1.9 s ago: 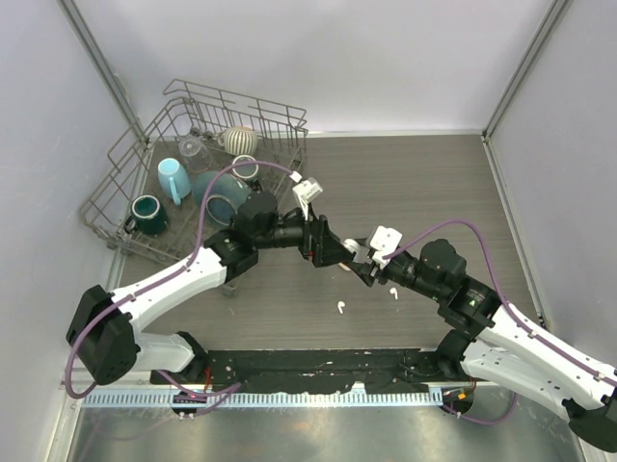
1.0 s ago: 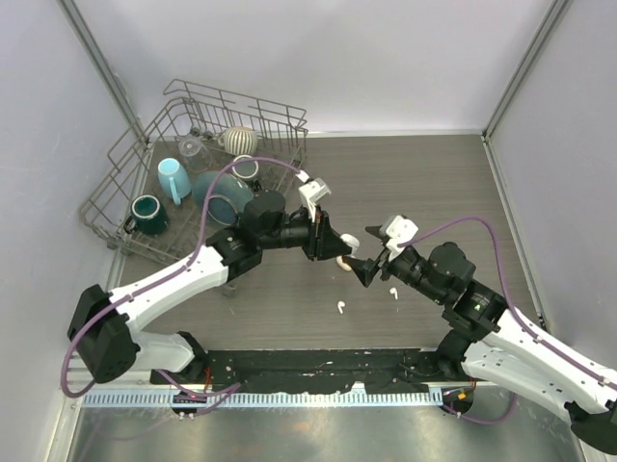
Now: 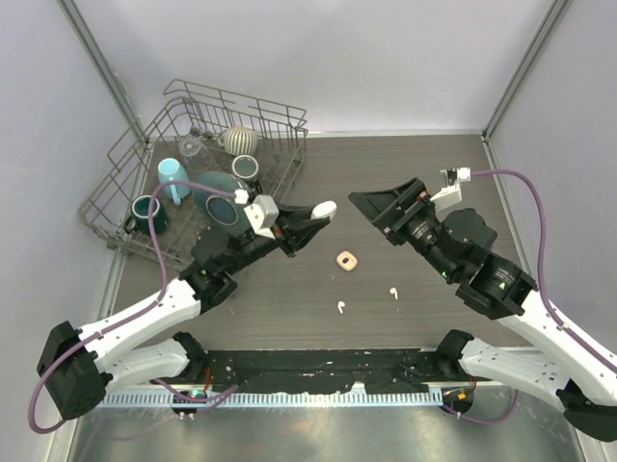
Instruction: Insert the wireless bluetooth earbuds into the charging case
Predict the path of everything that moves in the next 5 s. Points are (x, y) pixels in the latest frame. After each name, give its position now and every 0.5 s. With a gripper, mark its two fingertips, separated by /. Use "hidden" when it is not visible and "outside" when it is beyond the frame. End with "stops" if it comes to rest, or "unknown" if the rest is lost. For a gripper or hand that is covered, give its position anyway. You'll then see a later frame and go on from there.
white charging case: (324, 211) (315, 227) (317, 232) (320, 230) (322, 229) (324, 229) (324, 227) (324, 226) (324, 226) (320, 225) (317, 228)
robot's left gripper: (324, 212)/(328, 218) (313, 228)/(316, 236) (319, 231)/(322, 238) (323, 228)/(325, 235) (323, 224)/(329, 240) (328, 220)/(334, 236) (331, 225)/(334, 233) (332, 223)/(336, 234) (334, 222)/(337, 232) (321, 222)/(325, 232) (321, 226)/(325, 237)
robot's right gripper: (352, 195)/(366, 210) (328, 220)/(333, 239) (322, 218)/(324, 236) (320, 222)/(321, 233) (325, 220)/(324, 234) (325, 219)/(324, 233) (326, 218)/(324, 232) (326, 218)/(325, 231) (326, 217)/(326, 230) (341, 213)/(351, 219) (317, 230)/(332, 231)

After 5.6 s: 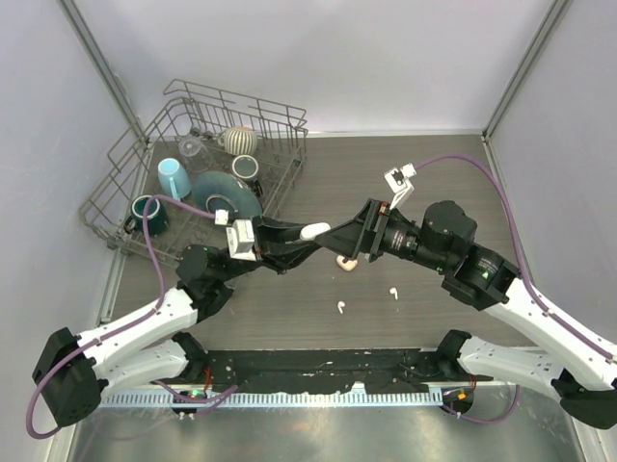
white charging case: (314, 232) (317, 234) (321, 236) (317, 236) (306, 237) (294, 238) (287, 242) (290, 241) (295, 240) stops
robot's left gripper: (323, 228)/(326, 239) (327, 231)/(330, 242) (330, 240)/(332, 251) (326, 237)/(328, 249) (319, 232)/(322, 243) (304, 239)/(307, 250) (296, 241)/(299, 253) (299, 241)/(303, 252) stops
robot's right gripper: (317, 238)/(331, 236) (321, 235)/(337, 235) (325, 225)/(340, 227) (324, 222)/(340, 224) (350, 223)/(363, 229) (378, 256)/(402, 262) (383, 286)/(406, 291) (380, 287)/(402, 293) (375, 287)/(396, 294) (382, 287)/(403, 294) (388, 287)/(401, 290)

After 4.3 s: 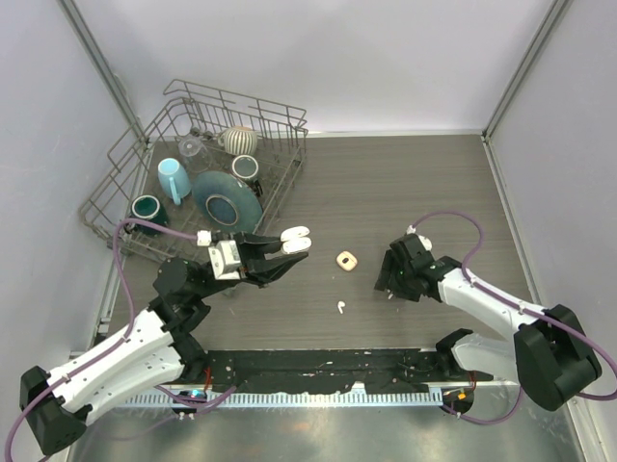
white charging case: (296, 240) (296, 240) (297, 240) (297, 240) (297, 240) (297, 237) (296, 232) (294, 233) (291, 236) (292, 234) (289, 229)
white earbud: (391, 294) (391, 294) (391, 294) (391, 294) (391, 294) (382, 270) (369, 238) (347, 227) (324, 227) (315, 225) (307, 229)
robot's left gripper: (303, 240)/(307, 251) (304, 240)/(308, 251) (305, 240)/(308, 251) (305, 240)/(308, 251) (305, 240)/(308, 251) (305, 240)/(308, 251) (304, 233)/(308, 243) (303, 231)/(308, 241) (298, 235)/(303, 246) (299, 232)/(304, 242) (296, 227)/(301, 236)
robot's right gripper: (377, 287)/(398, 294) (387, 287)/(403, 291) (388, 287)/(399, 290) (388, 287)/(397, 289) (388, 288)/(396, 290) (388, 284)/(395, 285) (370, 226)/(377, 226) (324, 230)/(332, 226) (316, 227)/(324, 222) (307, 226)/(316, 222) (303, 228)/(310, 223)

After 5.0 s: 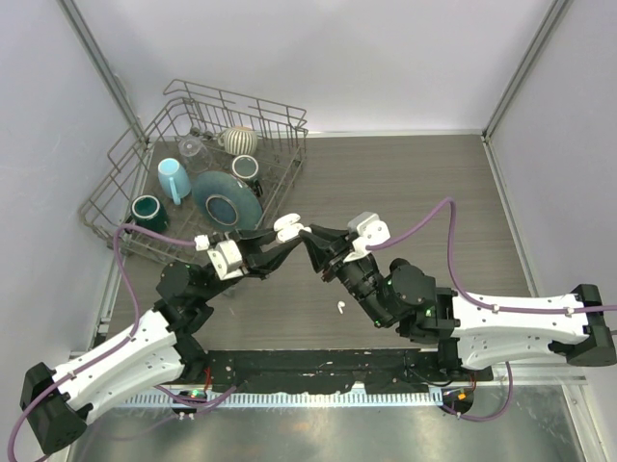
robot's right gripper: (302, 230)/(309, 225) (303, 225)/(310, 220) (298, 227)/(305, 221) (299, 227)/(306, 221) (296, 227)/(304, 222) (293, 231)/(300, 225) (294, 233)/(301, 227) (292, 239)/(300, 230) (311, 237)/(347, 212) (371, 217)/(408, 220) (355, 238)/(391, 241)

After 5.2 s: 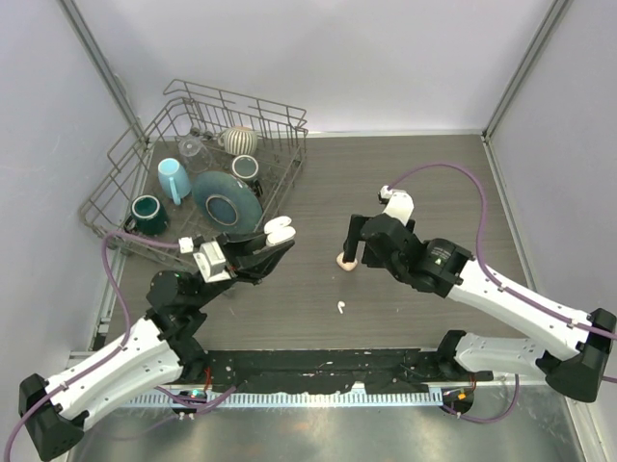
robot's right gripper: (347, 245)/(382, 248) (338, 285)/(364, 288) (327, 282)/(356, 283) (337, 299)/(350, 300) (334, 303)/(350, 303) (336, 301)/(349, 302) stops

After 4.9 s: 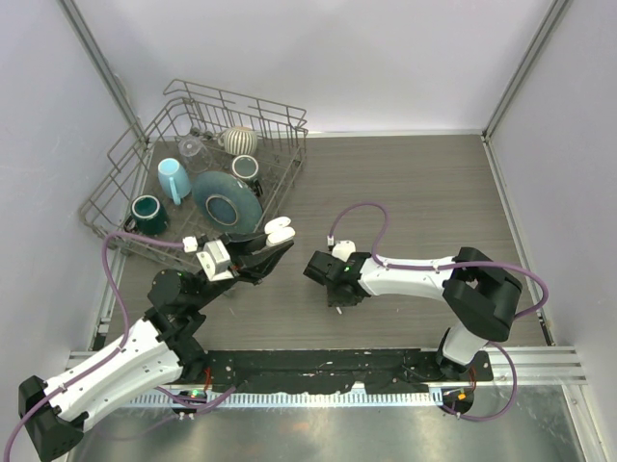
white charging case: (280, 231) (282, 231) (284, 230) (286, 230) (289, 231) (294, 232) (299, 235) stops
white earbud: (338, 308) (344, 296) hidden (352, 231) (331, 224) (305, 221) hidden hidden hidden hidden hidden
robot's left gripper: (286, 230)/(292, 239) (288, 230)/(294, 239) (290, 229)/(296, 238) (292, 229)/(298, 238) (295, 228)/(300, 237) (300, 232)/(305, 242) (305, 234)/(310, 244) stops
robot's right gripper: (338, 301)/(345, 301) (342, 290)/(348, 290) (353, 256)/(359, 257) (355, 225)/(361, 224) (331, 217)/(336, 213) (301, 223)/(305, 217) (289, 234)/(293, 228) (293, 230)/(298, 225) stops

